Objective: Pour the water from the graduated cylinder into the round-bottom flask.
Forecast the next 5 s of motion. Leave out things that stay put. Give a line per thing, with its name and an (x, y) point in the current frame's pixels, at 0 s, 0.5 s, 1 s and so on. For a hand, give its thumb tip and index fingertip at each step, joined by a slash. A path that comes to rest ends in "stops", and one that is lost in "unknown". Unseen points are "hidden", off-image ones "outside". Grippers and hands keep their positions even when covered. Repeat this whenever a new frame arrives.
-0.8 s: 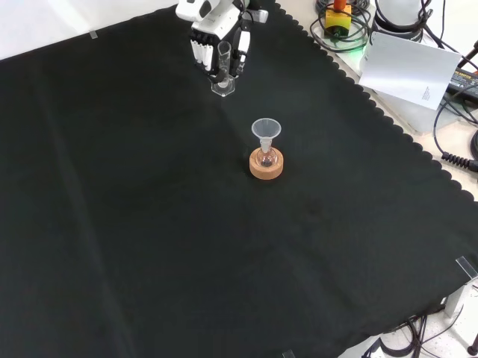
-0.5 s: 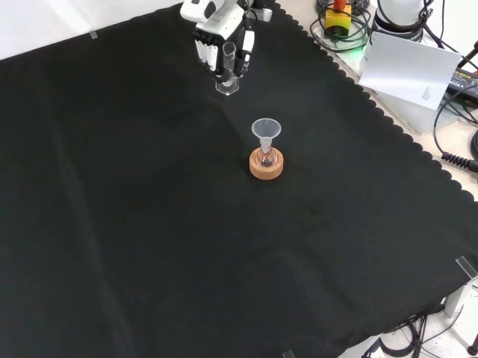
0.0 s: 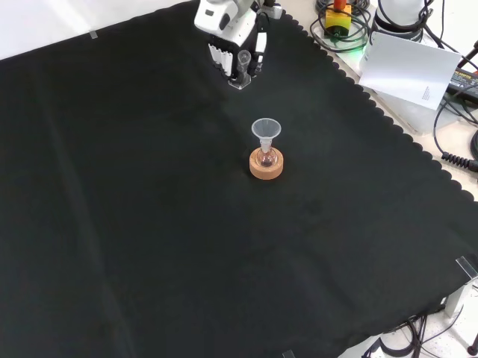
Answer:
clear graduated cylinder: (242, 69) (256, 72) (256, 76) (257, 80) (258, 85) (261, 88) (263, 91) (264, 93) stops
white and black robot hand: (253, 74)/(236, 79) (266, 78)/(249, 86) (267, 82)/(249, 91) (267, 85)/(250, 96) (268, 88)/(251, 101) (271, 89)/(254, 102) stops

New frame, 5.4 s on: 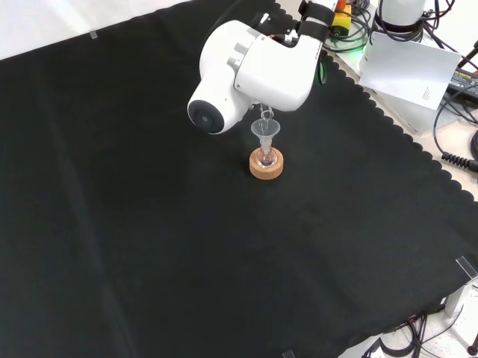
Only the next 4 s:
clear graduated cylinder: (263, 95) (264, 94) (264, 94) (264, 94) (264, 94) (265, 93) (264, 92) (259, 88) (251, 78)
white and black robot hand: (270, 91)/(257, 105) (272, 90)/(258, 104) (272, 90)/(258, 104) (271, 90)/(258, 104) (271, 90)/(258, 104) (272, 89)/(258, 103) (272, 88)/(257, 102) (268, 85)/(252, 99) (263, 77)/(244, 89)

